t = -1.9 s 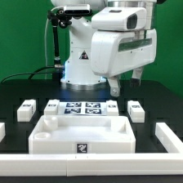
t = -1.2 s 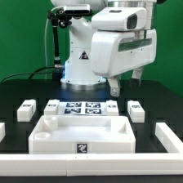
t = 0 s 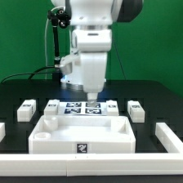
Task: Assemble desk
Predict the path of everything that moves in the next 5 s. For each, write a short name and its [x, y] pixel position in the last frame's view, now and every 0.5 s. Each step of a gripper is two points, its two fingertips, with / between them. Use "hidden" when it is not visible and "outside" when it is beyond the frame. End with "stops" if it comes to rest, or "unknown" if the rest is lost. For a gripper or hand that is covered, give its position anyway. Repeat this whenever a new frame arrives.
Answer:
white square tabletop: [83, 135] [83, 135] [83, 135] [83, 134] [86, 137] [99, 139] [115, 142] [118, 142] stops
gripper: [89, 107]/[87, 98] [84, 128]/[84, 118] [83, 126]/[84, 120] [83, 124]/[83, 123] [84, 124]/[84, 123] [104, 132]/[104, 131] [111, 132]/[110, 131] [111, 136]/[109, 127] [111, 138]/[108, 126] [112, 132]/[113, 121] [125, 114]/[137, 106]

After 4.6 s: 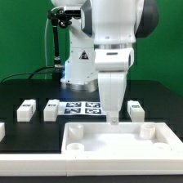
gripper: [115, 125]/[116, 115] [127, 114]/[141, 106] [129, 111]/[152, 106] [137, 105]/[165, 102] [135, 104]/[161, 103] [134, 107]/[161, 105] [131, 109]/[156, 107] [131, 112]/[156, 112] [131, 113]/[156, 112] [131, 114]/[150, 113] [135, 114]/[146, 113]

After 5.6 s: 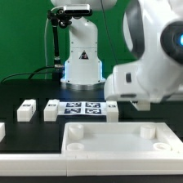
white table leg with tags: [139, 101] [142, 85] [144, 81] [145, 81] [153, 80] [159, 90] [162, 102] [163, 112] [165, 117] stops
gripper: [137, 103]/[148, 102] [140, 80]/[152, 79] [139, 65]/[152, 63] [141, 65]/[155, 64] [149, 60]/[164, 58] [145, 67]/[160, 65] [153, 81]/[169, 80] [155, 93]/[170, 91] [158, 97]/[173, 96] [158, 97]/[174, 95] [158, 96]/[174, 94]

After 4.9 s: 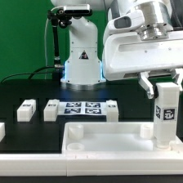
white table leg with tags: [166, 117] [166, 118] [165, 117] [165, 118] [164, 121] stops
gripper: [158, 96]/[174, 94] [158, 97]/[173, 95] [157, 96]/[173, 94] [157, 96]/[173, 94] [157, 100]/[172, 100] [156, 101]/[172, 100] [147, 101]/[181, 100] [146, 101]/[181, 100] [149, 101]/outside [143, 103]/[179, 99] [148, 100]/[178, 99]

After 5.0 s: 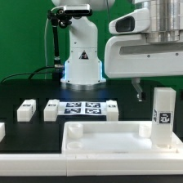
gripper: [148, 100]/[178, 99] [156, 99]/[172, 100] [159, 100]/[167, 102] [156, 100]/[172, 103] [150, 103]/[181, 104] [154, 103]/outside [159, 102]/[179, 101] [159, 102]/[175, 104] [163, 102]/[172, 105] [163, 102]/[173, 105] [148, 104]/[179, 107]

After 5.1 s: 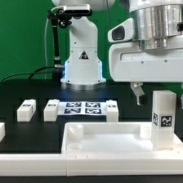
gripper: [147, 105]/[180, 107] [149, 105]/outside [157, 104]/[179, 104] [159, 104]/[175, 105] [165, 103]/[172, 107] [165, 104]/[175, 107] [150, 106]/outside [148, 109]/outside [157, 108]/[174, 108] [155, 106]/[168, 109] [159, 104]/[164, 108]

